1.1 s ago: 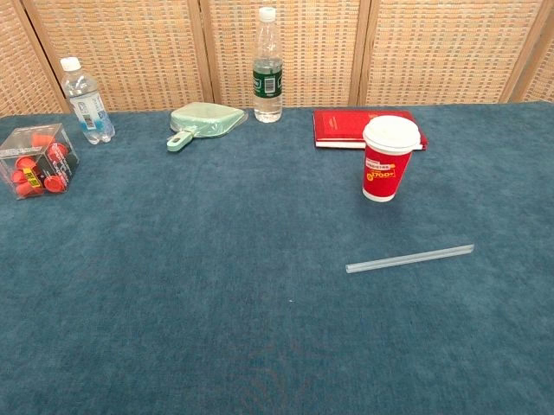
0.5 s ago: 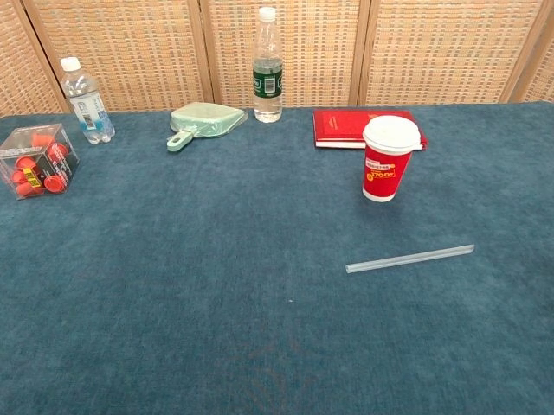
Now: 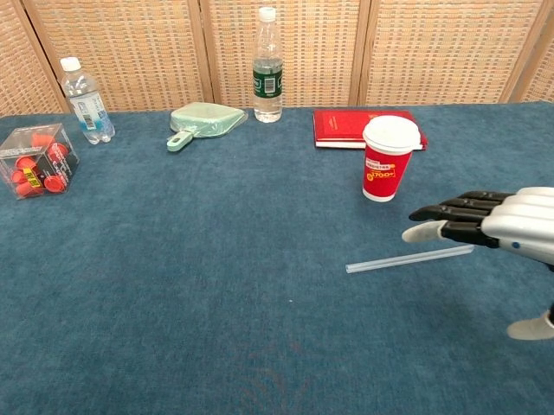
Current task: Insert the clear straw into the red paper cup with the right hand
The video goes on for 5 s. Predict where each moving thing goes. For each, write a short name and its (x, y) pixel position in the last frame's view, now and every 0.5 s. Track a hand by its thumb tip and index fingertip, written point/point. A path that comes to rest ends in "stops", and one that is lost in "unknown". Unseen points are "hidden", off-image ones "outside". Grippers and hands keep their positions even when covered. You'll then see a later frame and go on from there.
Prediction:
clear straw: (410, 259) (410, 259) (410, 259) (410, 259) (410, 258) (409, 256) (397, 233) (382, 137) (376, 54) (358, 44) (365, 46)
right robot hand: (509, 331)/(404, 237) (411, 294)/(353, 245) (370, 279)/(348, 258) (371, 276)/(355, 262) (377, 272)/(366, 261) (385, 269)/(378, 260) (376, 245)/(371, 236) (362, 136)/(359, 126) (358, 29)/(360, 19) (345, 12)/(350, 3) (353, 20)/(357, 12)

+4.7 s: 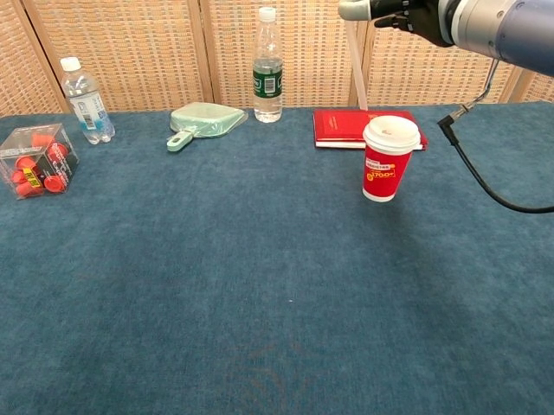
clear straw: (353, 40) (373, 50) (381, 53) (382, 56) (382, 60) (377, 61) (370, 63) (368, 69) (375, 86) (380, 112) (381, 123)
right robot hand: (340, 10)/(345, 2) (362, 27)/(366, 18) (371, 30)/(374, 22) (373, 34)/(376, 25) (371, 38)/(373, 29) (365, 39)/(368, 30) (358, 42)/(362, 33) (355, 49)/(358, 41) (362, 66)/(364, 57) (368, 92)/(370, 84) (370, 103)/(372, 95)

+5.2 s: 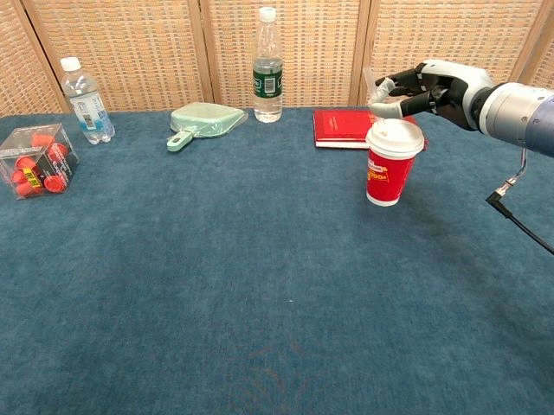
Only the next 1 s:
clear straw: (382, 128) (383, 142) (383, 142)
right robot hand: (370, 108)/(373, 99) (369, 108)/(361, 72) (457, 136)/(421, 48)

